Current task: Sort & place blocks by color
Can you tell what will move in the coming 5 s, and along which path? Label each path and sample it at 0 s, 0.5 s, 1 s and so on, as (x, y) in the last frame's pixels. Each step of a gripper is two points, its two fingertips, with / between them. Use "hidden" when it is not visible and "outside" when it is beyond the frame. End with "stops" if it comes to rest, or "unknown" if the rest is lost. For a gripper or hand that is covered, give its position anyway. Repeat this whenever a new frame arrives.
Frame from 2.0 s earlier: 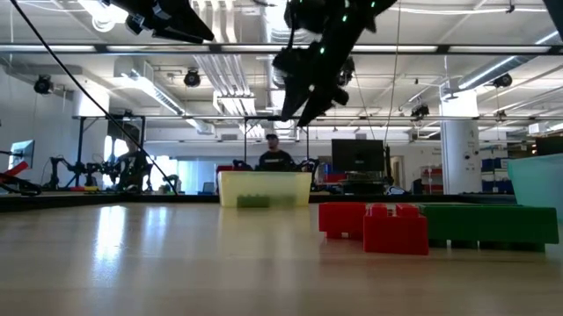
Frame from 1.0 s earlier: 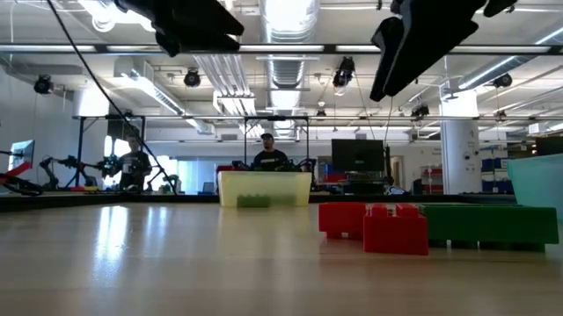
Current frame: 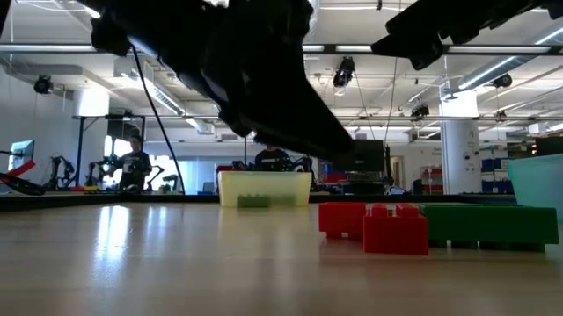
small red block: (342, 220) (342, 220) (330, 122) (306, 27) hidden hidden hidden hidden hidden hidden hidden
robot's left gripper: (326, 150)/(342, 141) (346, 211)/(353, 211) (324, 148)/(326, 146) (307, 22)/(308, 5) outside outside outside outside outside outside outside
robot's right gripper: (387, 27)/(374, 48) (384, 30)/(371, 51) (378, 27)/(364, 45) (346, 6)/(334, 12) outside outside outside outside outside outside outside

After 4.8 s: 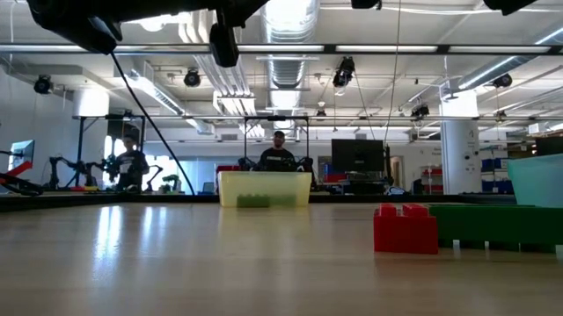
robot's left gripper: outside outside outside outside (282, 3)/outside outside outside outside outside outside (278, 45)/(284, 1)
robot's right gripper: outside outside outside outside (263, 5)/outside outside (311, 4)/(315, 1) (474, 76)/(472, 82) outside outside (415, 26)/(412, 75)

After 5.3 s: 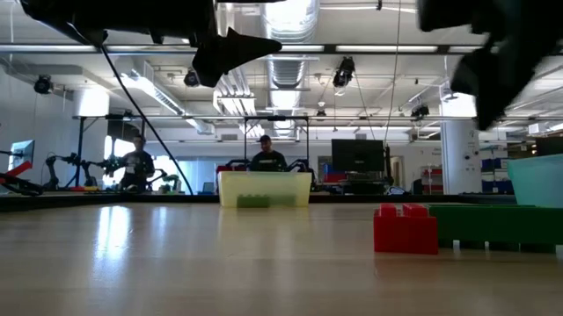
long green block: (496, 227) (494, 227) (485, 226) (464, 201) (401, 80) (353, 5) (334, 0) (327, 0) (326, 0) (328, 3) (299, 44)
robot's left gripper: (278, 43)/outside (279, 42)/outside (279, 42)/outside (279, 42)/outside (281, 17)/outside outside outside outside outside outside (325, 13)/(331, 1)
robot's right gripper: (514, 81)/(484, 124) outside/(499, 177) (556, 253)/(491, 234) (522, 245)/(498, 236) (447, 106)/(437, 108) outside outside/(319, 2) outside/(318, 4) outside outside/(316, 8) outside/(331, 11)

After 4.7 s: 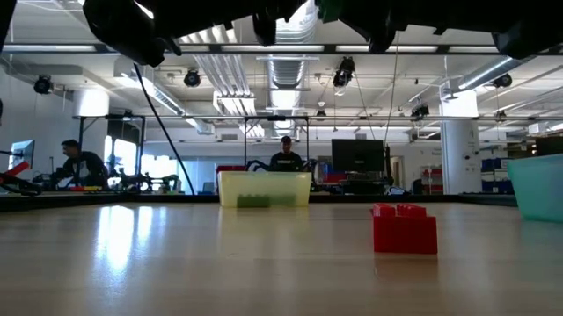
long red block: (405, 229) (405, 229) (405, 229) (405, 229) (405, 229) (405, 229) (404, 229) (400, 228) (397, 227) (401, 211) (436, 134)
long green block: (329, 4) (279, 70) (249, 124) (254, 184) (255, 197) stops
robot's left gripper: outside (292, 56)/(300, 52) (253, 115)/(261, 114) (239, 147)/(250, 149) (242, 143)/(253, 145) (270, 97)/(282, 95) (277, 79)/(289, 73) (277, 75)/(289, 69) (268, 58)/(280, 56) (211, 36)/(224, 32) (220, 53)/(231, 48)
robot's right gripper: outside/(319, 4) outside/(349, 27) outside/(363, 12) (350, 9)/(354, 33) (351, 10)/(355, 34) (384, 51)/(370, 77) (426, 131)/(372, 135) (438, 222)/(358, 208) (421, 246)/(380, 240) (424, 242)/(386, 237) (423, 135)/(404, 138)

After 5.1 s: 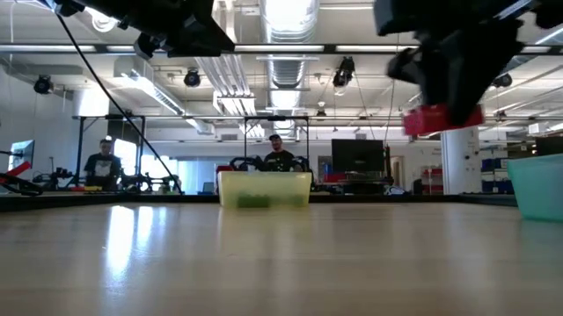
long red block: (442, 118) (522, 138) hidden hidden hidden hidden hidden hidden hidden hidden hidden
robot's left gripper: (220, 52)/(231, 47) (219, 52)/(231, 47) outside outside (163, 4)/(160, 1) (155, 53)/(155, 53) (155, 65)/(155, 65) (157, 73)/(157, 73) (159, 83)/(159, 83) (160, 102)/(160, 102) (160, 128)/(160, 128)
robot's right gripper: (450, 126)/(432, 130) outside (529, 102)/(511, 117) (435, 55)/(420, 70) (371, 53)/(365, 57) (404, 77)/(400, 79) (434, 83)/(430, 84) (435, 104)/(433, 105) (433, 109)/(432, 112) stops

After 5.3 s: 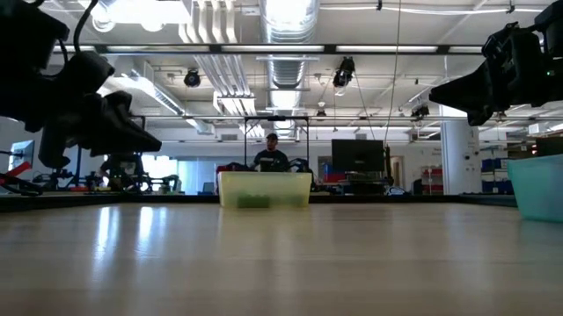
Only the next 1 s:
robot's left gripper: (158, 144)/(158, 144) (152, 168)/(152, 168) (145, 188)/(145, 188)

